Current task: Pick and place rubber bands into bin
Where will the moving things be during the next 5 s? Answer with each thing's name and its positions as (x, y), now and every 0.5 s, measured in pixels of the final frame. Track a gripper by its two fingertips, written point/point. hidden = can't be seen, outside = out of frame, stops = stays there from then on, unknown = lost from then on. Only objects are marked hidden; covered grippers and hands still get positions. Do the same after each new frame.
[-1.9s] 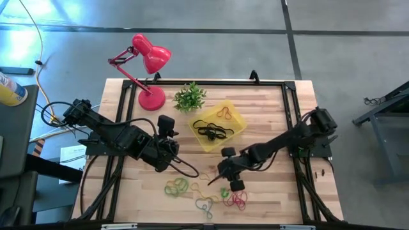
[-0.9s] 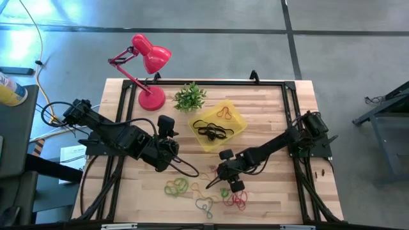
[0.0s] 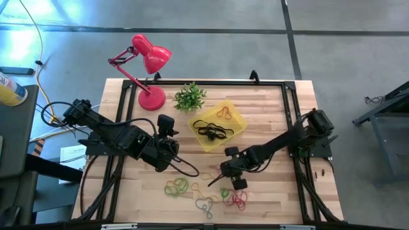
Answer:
red rubber band: (220, 173) (225, 169) (228, 165) (230, 176) (230, 180) (230, 183) (231, 185) (231, 185) (231, 185) (232, 185) (233, 171)
yellow rubber band: (210, 177) (221, 171) (229, 168) (227, 177) stops
robot's right gripper: (228, 172)/(228, 172) (228, 164)/(228, 164) (229, 164)/(229, 164) (233, 177)/(233, 177) (233, 175)/(233, 174) (234, 177)/(233, 174) (232, 180)/(230, 175) (232, 180)/(231, 175) (233, 181)/(232, 178) (234, 178)/(234, 177) (232, 163)/(232, 163)

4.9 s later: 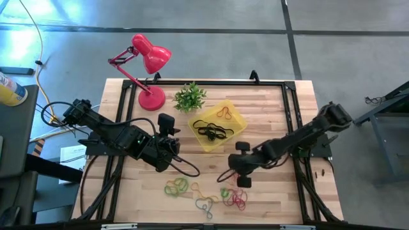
red rubber band: (234, 177) (230, 148) (232, 123) (227, 113) (223, 113) stops
yellow rubber band: (230, 178) (223, 171) stops
robot's left gripper: (180, 130)/(179, 138) (181, 130)/(179, 138) (182, 130)/(182, 138) (184, 130)/(184, 138) (184, 130)/(184, 138) (184, 129)/(184, 136) (186, 124)/(186, 131) (194, 118)/(193, 126) stops
robot's right gripper: (232, 168)/(232, 168) (232, 142)/(232, 142) (232, 117)/(232, 117) (228, 103)/(228, 103) (225, 110)/(225, 110) (223, 119)/(225, 114) (232, 136)/(232, 130) (241, 170)/(241, 163) (242, 190)/(241, 184) (241, 192)/(240, 186) (240, 191)/(239, 187)

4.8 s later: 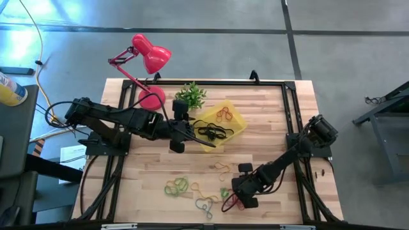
red rubber band: (240, 197) (239, 197) (239, 197) (238, 194) (236, 176) (232, 146) (226, 121) (220, 116) (219, 117) stops
robot's right gripper: (241, 191)/(240, 187) (238, 191)/(238, 187) (239, 192)/(238, 189) (240, 186)/(240, 186) (235, 171)/(235, 171) (231, 138)/(231, 138) (226, 112)/(226, 112) (223, 111)/(223, 111) (222, 117)/(224, 114) (228, 127)/(229, 121) (239, 169)/(238, 163)

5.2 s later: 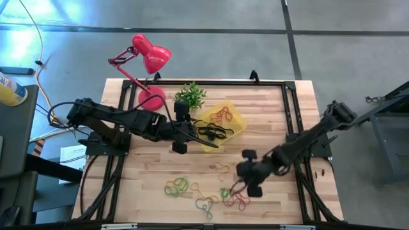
red rubber band: (239, 198) (239, 198) (238, 198) (238, 197) (238, 183) (237, 151) (233, 119) (227, 110) (224, 114) (226, 115) (227, 116)
robot's right gripper: (239, 181)/(239, 175) (237, 197)/(236, 191) (237, 195)/(236, 189) (238, 192)/(238, 192) (238, 184)/(238, 184) (237, 149)/(237, 149) (233, 112)/(233, 112) (228, 101)/(228, 101) (225, 114)/(226, 114) (224, 117)/(226, 112) (232, 132)/(233, 126)

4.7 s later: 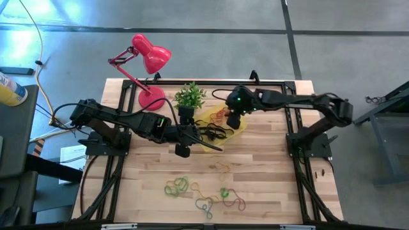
robot's right gripper: (225, 115)/(227, 110) (235, 149)/(235, 143) (236, 181)/(236, 175) (233, 194)/(233, 188) (232, 193)/(232, 187) (234, 194)/(233, 189) (242, 188)/(243, 188) (242, 193)/(242, 191) (240, 200)/(240, 194) (242, 208)/(241, 200) (243, 210)/(243, 202)

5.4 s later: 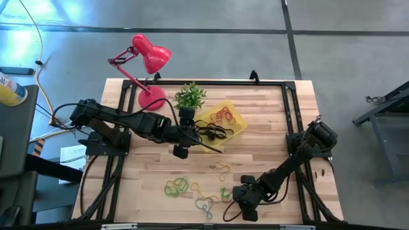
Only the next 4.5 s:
robot's right gripper: (241, 207)/(241, 199) (239, 204)/(239, 196) (236, 200)/(237, 193) (239, 195)/(239, 194) (247, 186)/(247, 186) (247, 185)/(248, 184) (243, 198)/(244, 190) (244, 197)/(246, 189) (246, 191)/(246, 189) (249, 187)/(249, 187)

